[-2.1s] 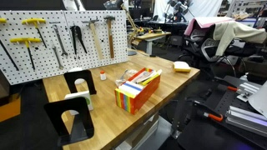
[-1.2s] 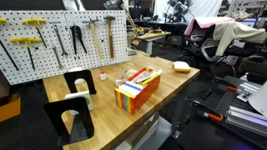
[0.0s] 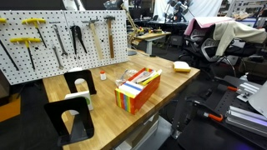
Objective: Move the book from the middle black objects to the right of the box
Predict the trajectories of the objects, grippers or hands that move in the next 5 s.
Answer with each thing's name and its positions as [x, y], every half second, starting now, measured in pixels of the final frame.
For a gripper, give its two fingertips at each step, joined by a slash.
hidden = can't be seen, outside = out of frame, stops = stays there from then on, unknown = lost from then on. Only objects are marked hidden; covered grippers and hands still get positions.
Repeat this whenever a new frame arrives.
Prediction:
gripper: outside outside outside outside [99, 20]/[93, 26] [91, 34]/[87, 41] [88, 41]/[83, 50] [80, 63]/[73, 74] [70, 73]/[62, 86] [72, 77]/[66, 89] [76, 83]/[71, 96]

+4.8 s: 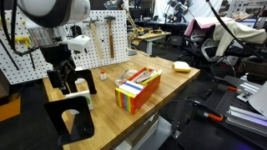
small white and green book: [79, 103] [79, 103] [79, 103] [79, 100] [75, 92] [71, 63] [100, 37] [125, 33] [139, 38] [149, 44] [159, 51]
gripper: [74, 81]/[68, 93] [80, 85]/[75, 98] [87, 93]/[84, 103] [88, 94]/[87, 97] [83, 91]/[82, 92] [76, 60]/[75, 62] [105, 32]/[103, 33] [135, 30]/[133, 31] [136, 30]/[134, 31] [148, 36]/[146, 37] [164, 50]/[163, 51]

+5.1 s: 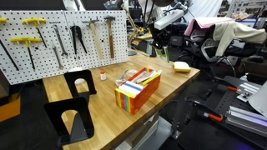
small white and green book: [162, 53] [159, 60] [159, 65] [159, 69] [159, 71] [159, 72] [159, 73] [159, 73] [158, 75] stops
red box with colourful stripes: [138, 90] [138, 90] [138, 90] [138, 90] [138, 90] [138, 90] [138, 90] [137, 91] [133, 92] [132, 93] [131, 93]
gripper: [165, 52]/[163, 53] [162, 59]/[160, 61] [161, 64]/[160, 65] [161, 68]/[160, 69] [163, 69]/[161, 70] [162, 71]/[161, 72] [162, 71]/[160, 72] [163, 71]/[160, 73] [166, 69]/[158, 74] stops

